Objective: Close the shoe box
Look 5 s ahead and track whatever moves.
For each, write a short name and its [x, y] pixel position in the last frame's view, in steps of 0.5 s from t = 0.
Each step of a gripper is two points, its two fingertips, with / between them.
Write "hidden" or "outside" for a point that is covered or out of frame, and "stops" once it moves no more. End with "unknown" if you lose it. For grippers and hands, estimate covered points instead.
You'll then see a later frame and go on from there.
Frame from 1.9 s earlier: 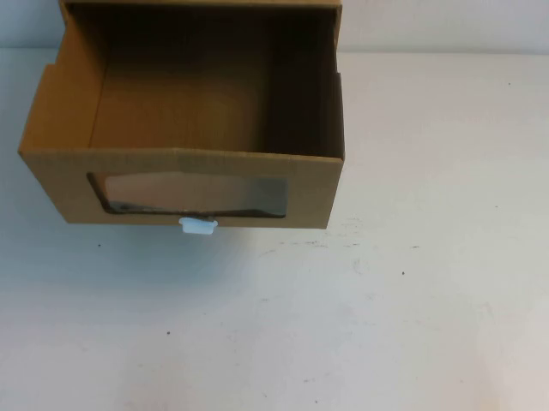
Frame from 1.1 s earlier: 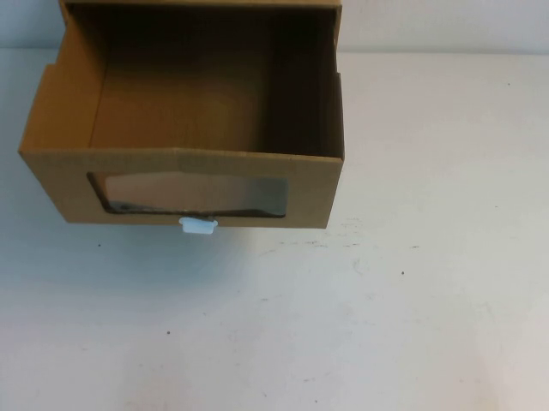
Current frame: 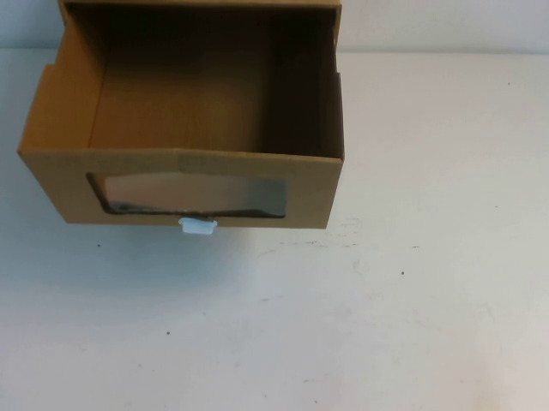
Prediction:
brown cardboard shoe box drawer with window: [185, 120] [185, 120] [185, 120] [185, 120] [185, 120] [185, 120] [185, 120] [185, 120] [189, 116] [193, 103] [197, 86]
black robot gripper: outside outside outside outside outside [386, 237]/[397, 227] [279, 217]/[291, 208] [192, 188]/[203, 180] [184, 165]/[195, 157] [189, 131]/[200, 123] [194, 88]/[205, 82]

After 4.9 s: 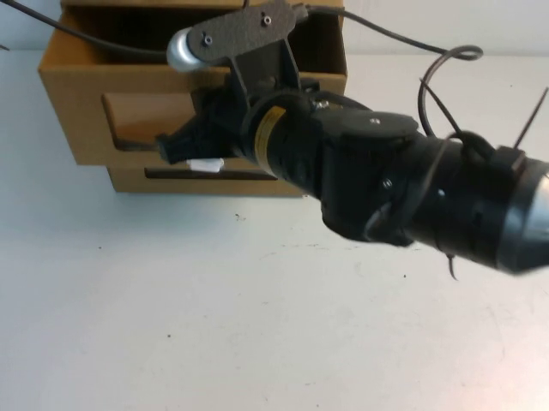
brown cardboard shoe box drawer with window: [196, 89] [202, 76] [203, 70] [204, 64] [202, 56] stops
black robot gripper: [194, 97]/[205, 90] [192, 55]/[203, 48] [193, 47]/[204, 40] [209, 36]/[220, 29] [290, 30]/[301, 21] [371, 95]/[384, 84] [452, 160]/[466, 146] [443, 171]/[456, 157] [434, 182]/[447, 168] outside outside

